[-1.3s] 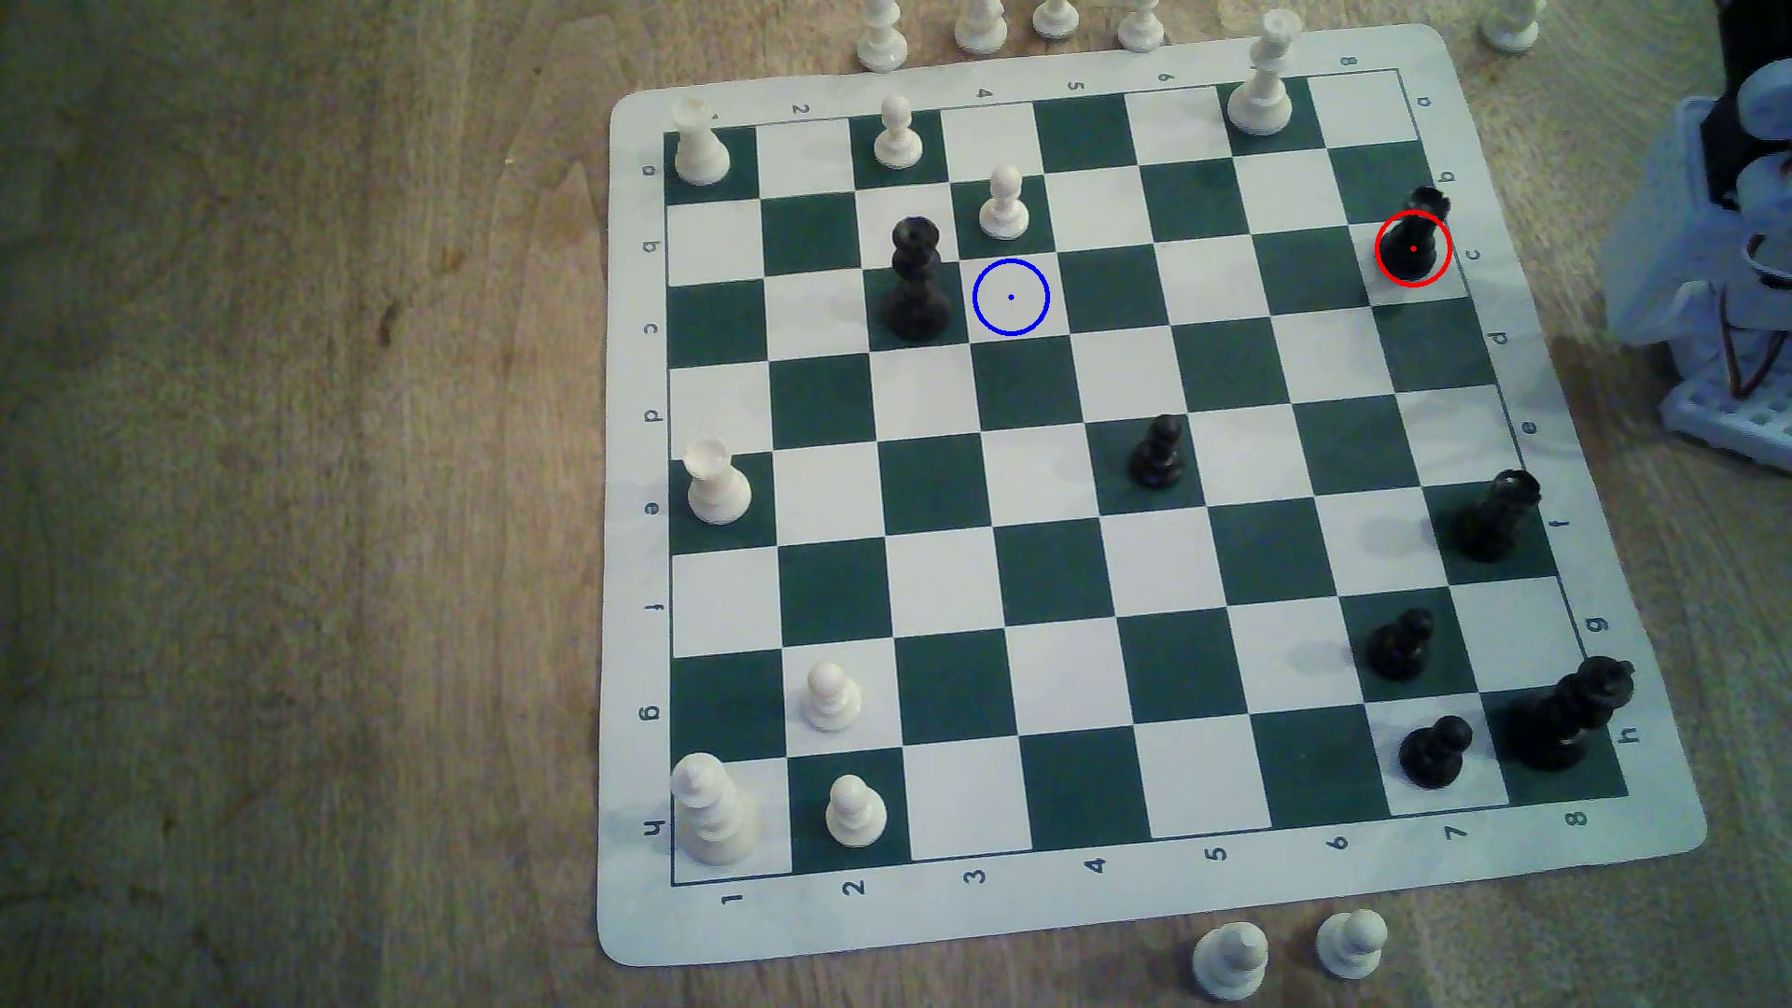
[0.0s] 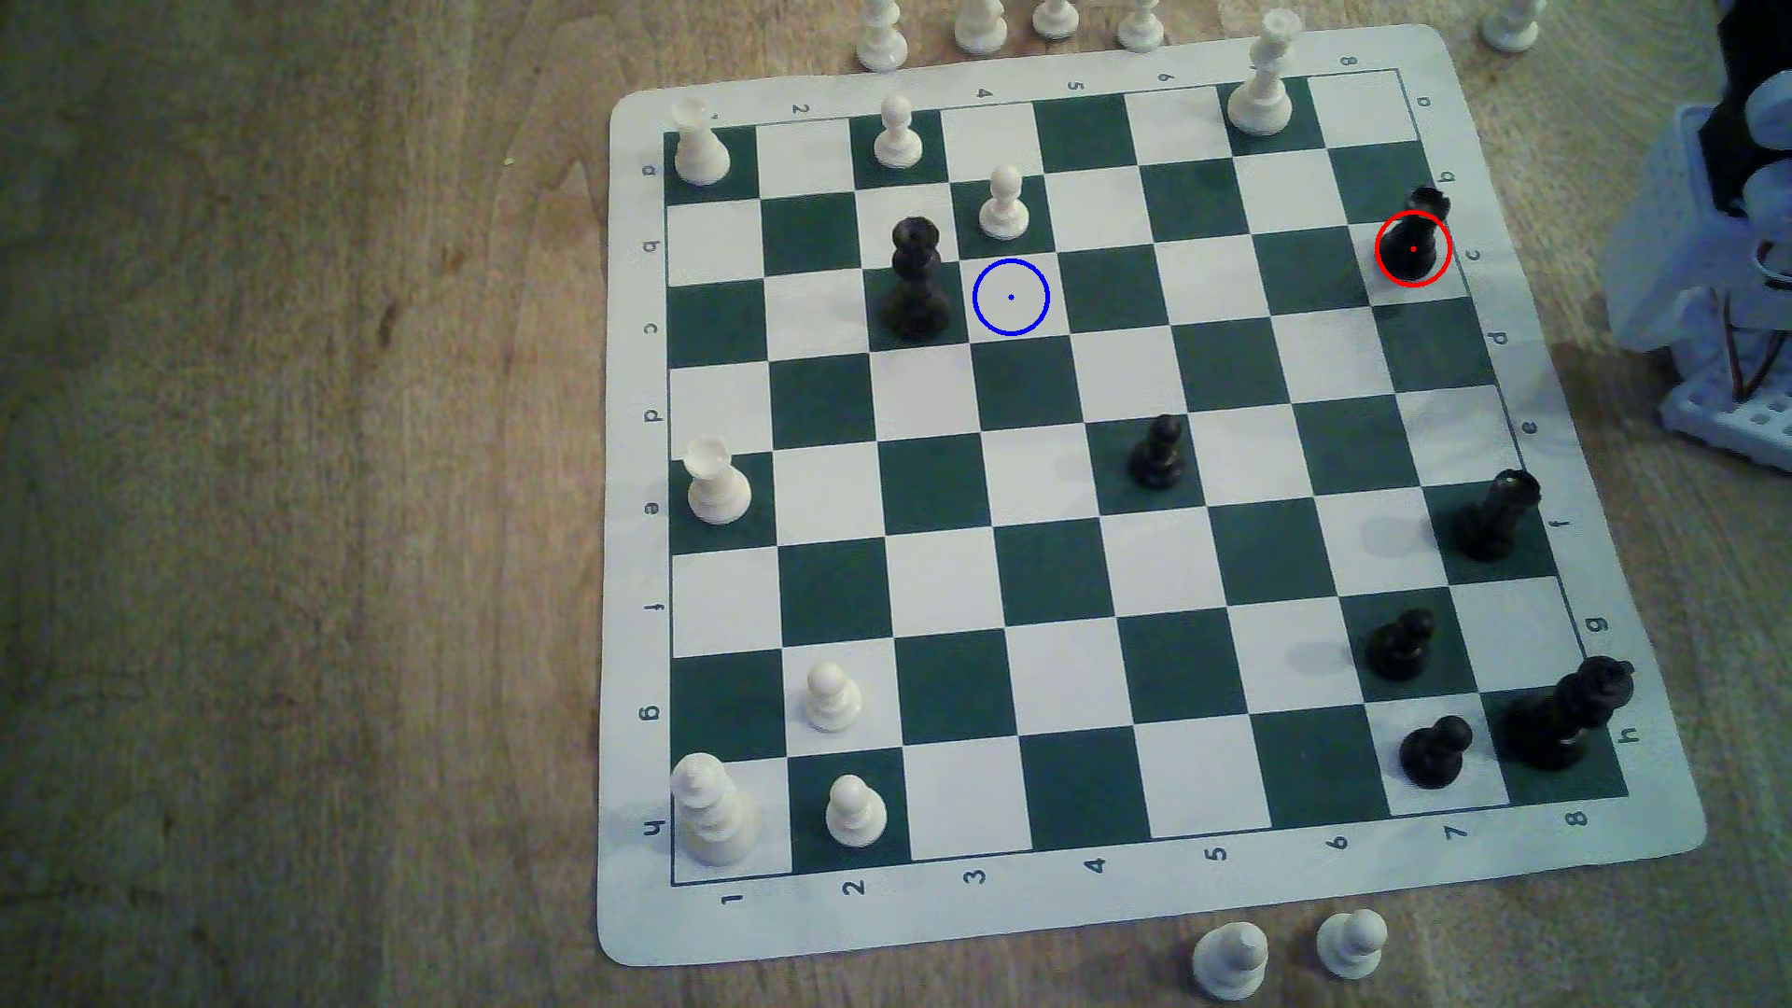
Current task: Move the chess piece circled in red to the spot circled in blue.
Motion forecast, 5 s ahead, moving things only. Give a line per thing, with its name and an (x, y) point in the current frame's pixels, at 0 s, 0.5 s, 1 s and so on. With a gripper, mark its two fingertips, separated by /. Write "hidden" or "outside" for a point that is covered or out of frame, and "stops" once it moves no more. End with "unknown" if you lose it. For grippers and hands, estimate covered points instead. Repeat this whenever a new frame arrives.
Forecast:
black rook: (1414, 238) (1414, 238) (1414, 238) (1414, 238) (1414, 238) (1414, 238) (1414, 238) (1414, 234) (1414, 230) (1316, 143) (1070, 171)
gripper: outside outside (1353, 62)/(1357, 47) (1411, 167)/(1412, 108) (1436, 188)/(1441, 135) (1389, 214)/(1397, 155) (1400, 238)/(1405, 193) (1403, 240)/(1406, 207) (1394, 251)/(1395, 236) (1301, 173)/(1301, 157) (1056, 205)/(1058, 190)

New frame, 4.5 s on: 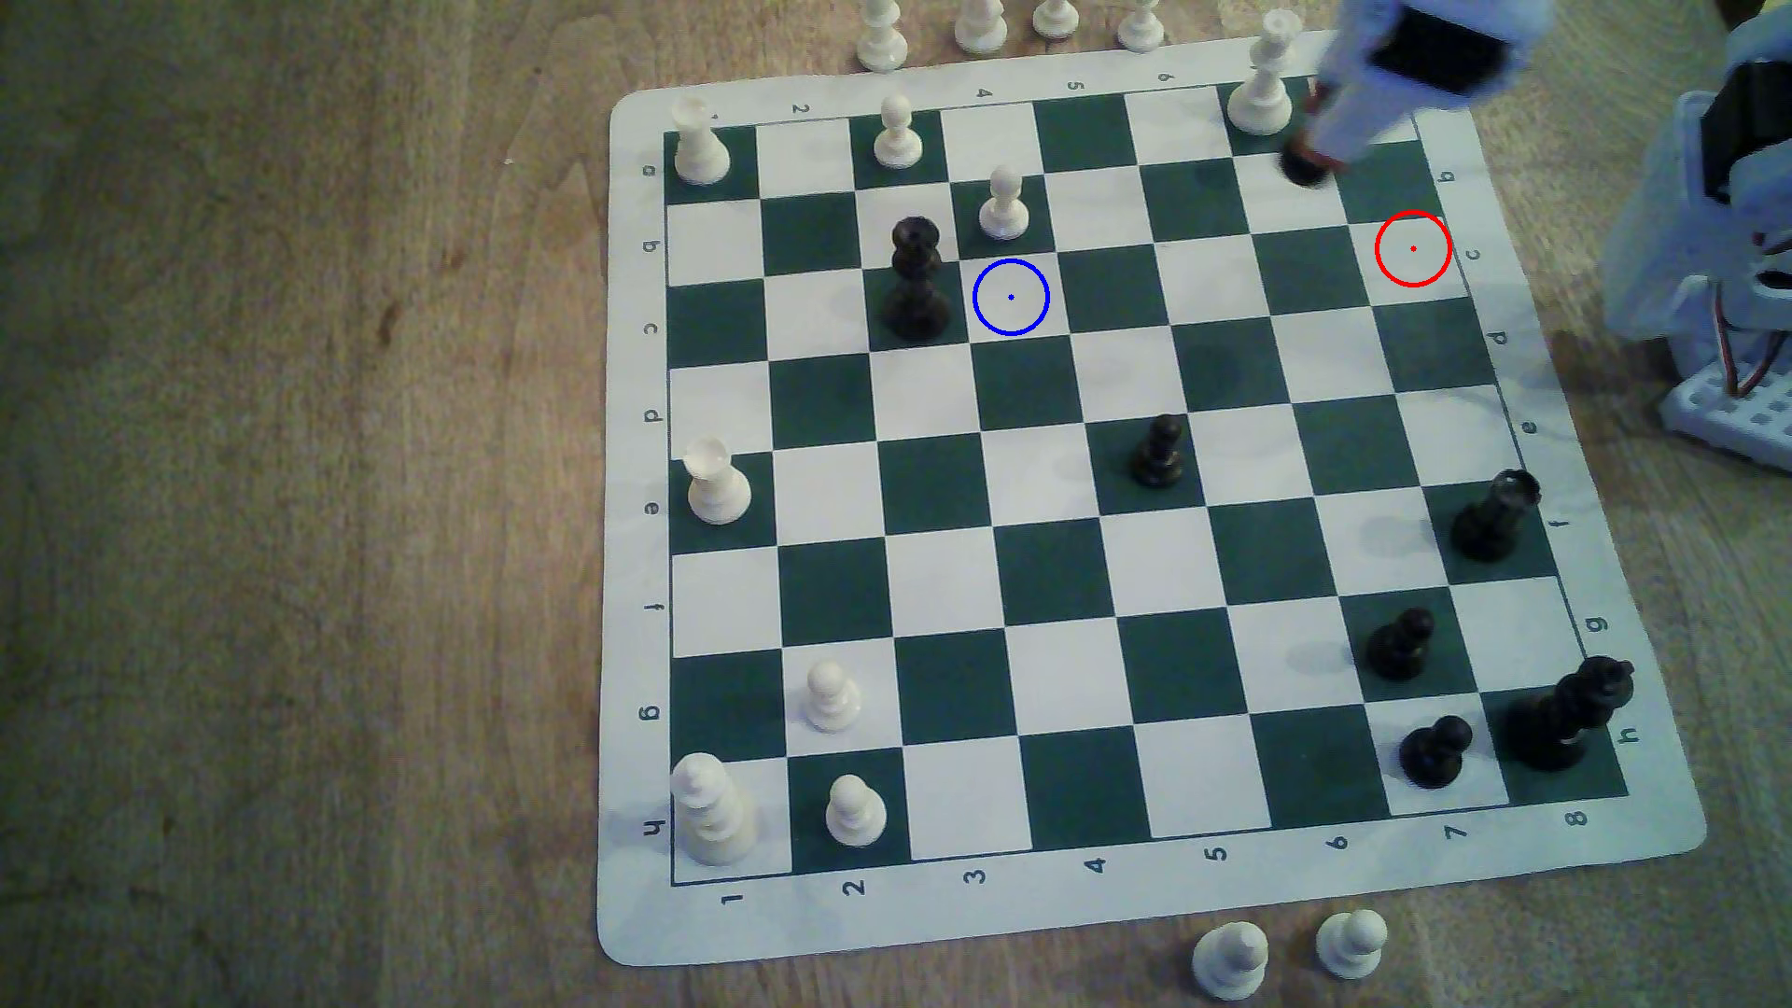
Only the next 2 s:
black rook: (1316, 143) (1070, 171) (1049, 231) (1030, 279) (1019, 274)
gripper: (1301, 173)/(1301, 157) (1056, 205)/(1058, 190) (1007, 262)/(1008, 246) (1032, 324)/(1032, 308) (1013, 309)/(1014, 294)

